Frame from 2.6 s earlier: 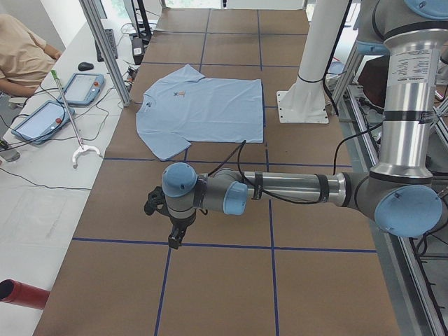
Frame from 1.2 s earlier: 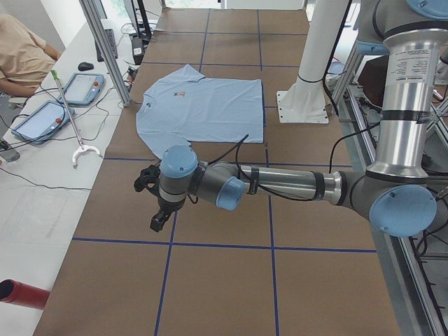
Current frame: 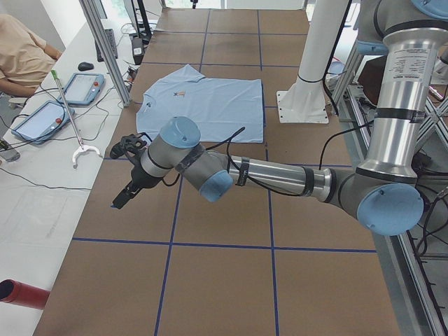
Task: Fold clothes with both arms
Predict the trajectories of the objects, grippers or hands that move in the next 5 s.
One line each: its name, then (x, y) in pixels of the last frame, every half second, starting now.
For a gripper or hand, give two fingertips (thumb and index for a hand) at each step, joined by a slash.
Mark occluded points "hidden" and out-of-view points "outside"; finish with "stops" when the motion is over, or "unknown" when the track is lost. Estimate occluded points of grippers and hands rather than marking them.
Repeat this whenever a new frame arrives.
robot's left gripper: (118, 204)/(137, 186) (120, 200)/(139, 183) (120, 199)/(140, 182) (120, 199)/(140, 182) (120, 199)/(140, 182) (120, 199)/(140, 182) (120, 199)/(140, 183) (120, 199)/(140, 183) (120, 200)/(140, 183) (120, 200)/(140, 183) (124, 189)/(142, 173)
robot's right gripper: (190, 16)/(188, 11) (183, 43)/(184, 38) (186, 59)/(187, 55) (186, 65)/(187, 61) (187, 68)/(188, 64) (188, 69)/(188, 65) (187, 67)/(187, 67) (181, 71)/(181, 71) (180, 86)/(180, 86) (181, 90)/(182, 89) (172, 82)/(175, 75)

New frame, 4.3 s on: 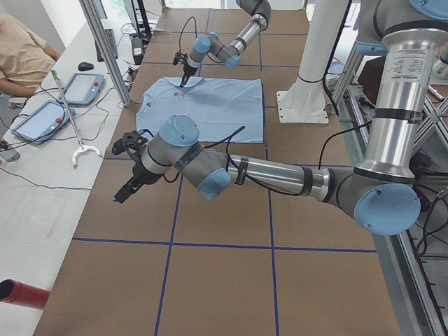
robot's left gripper: (120, 200)/(140, 183) (121, 199)/(140, 182) (129, 172)/(146, 157) (142, 151)/(155, 136) (152, 151)/(158, 140) (156, 159)/(159, 150) (159, 161)/(162, 153) (160, 162)/(163, 155) (162, 158)/(163, 158) (162, 149)/(162, 148) (169, 128)/(169, 128)
robot's right gripper: (182, 89)/(182, 89) (178, 89)/(179, 85) (166, 69)/(169, 61) (164, 41)/(164, 34) (171, 26)/(171, 20) (174, 25)/(173, 19) stops

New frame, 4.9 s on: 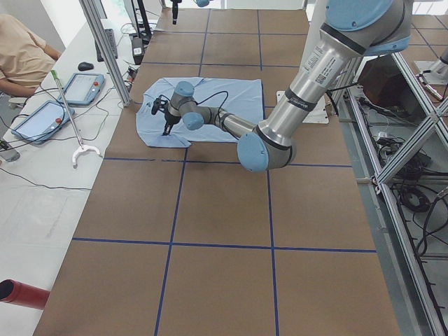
robot's left gripper: (168, 130)/(168, 129) (175, 123)/(175, 123) (174, 121)/(174, 121) (173, 122)/(175, 117) (176, 116)/(180, 105) (179, 115)/(183, 103) (197, 117)/(201, 103) (230, 121)/(232, 106) (251, 137)/(250, 126) (259, 143)/(258, 133) (264, 144)/(263, 135)
robot's right gripper: (175, 27)/(174, 21) (175, 28)/(175, 22) (175, 28)/(175, 22) (176, 30)/(175, 24) (182, 33)/(182, 28) (189, 36)/(190, 31) (211, 47)/(215, 43) (238, 64)/(243, 60) (246, 69)/(251, 65) stops

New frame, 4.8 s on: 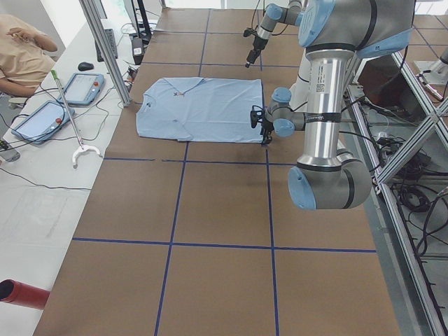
light blue T-shirt: (201, 110) (201, 110) (201, 110) (201, 110) (201, 110) (201, 110) (201, 110) (201, 110) (201, 109) (204, 105) (211, 103)
person's hand: (13, 29)/(9, 33) (15, 26)/(12, 26) (17, 23)/(14, 19) stops
robot's left gripper: (263, 144)/(261, 135) (264, 142)/(263, 136) (263, 138)/(263, 138) (263, 135)/(263, 135) (262, 131)/(262, 131) (262, 131)/(262, 131) (262, 130)/(262, 130) (262, 130)/(262, 130) (262, 127)/(262, 127) (267, 109)/(267, 109) (275, 91)/(275, 90)
robot's right gripper: (246, 69)/(251, 65) (246, 69)/(251, 65) (246, 69)/(251, 66) (253, 73)/(257, 70) (257, 78)/(261, 75) (258, 83)/(262, 79) (258, 83)/(260, 81) (257, 82)/(258, 81) (257, 81)/(257, 80) (262, 63)/(262, 63) (266, 46)/(266, 46)

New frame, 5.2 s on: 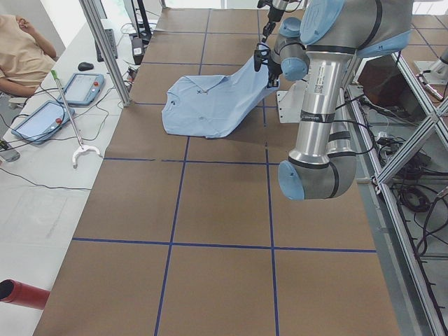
light blue T-shirt: (214, 102) (208, 105) (203, 105) (199, 105) stops
person's hand: (19, 22)/(16, 18) (19, 23)/(16, 19) (18, 23)/(15, 20) (18, 23)/(15, 20) (18, 23)/(16, 20) (19, 24)/(17, 20) (17, 20)/(14, 15) (14, 14)/(11, 9) stops
robot's left gripper: (269, 88)/(269, 87) (233, 89)/(233, 89) (201, 99)/(201, 99) (184, 110)/(184, 110) (175, 122)/(176, 122) (174, 127)/(175, 127) (176, 126)/(179, 119) (196, 128)/(201, 115) (215, 136)/(218, 123) (222, 136)/(223, 129) (224, 137)/(224, 135)
robot's right gripper: (263, 44)/(263, 44) (242, 46)/(242, 45) (214, 48)/(214, 48) (196, 57)/(196, 57) (187, 68)/(187, 68) (186, 70)/(186, 70) (181, 68)/(185, 64) (179, 66)/(185, 59) stops

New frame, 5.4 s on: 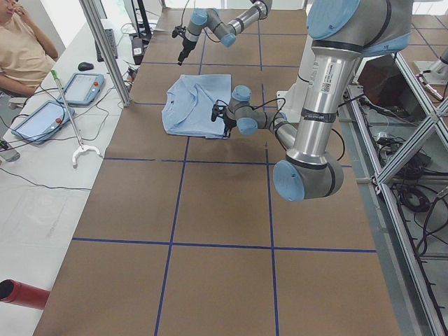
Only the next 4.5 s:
light blue T-shirt: (198, 106) (190, 112) (182, 117) (176, 122) (175, 124) (174, 126) stops
robot's left gripper: (224, 136)/(224, 136) (201, 143)/(201, 142) (157, 147)/(157, 147) (133, 150)/(133, 150) (133, 150)/(139, 141) (135, 150)/(144, 138) stops
robot's right gripper: (180, 66)/(186, 59) (180, 67)/(186, 60) (180, 66)/(186, 59) (179, 66)/(185, 59) (179, 76)/(186, 70) (182, 92)/(188, 87) (188, 98)/(193, 92) (192, 100)/(196, 94) stops

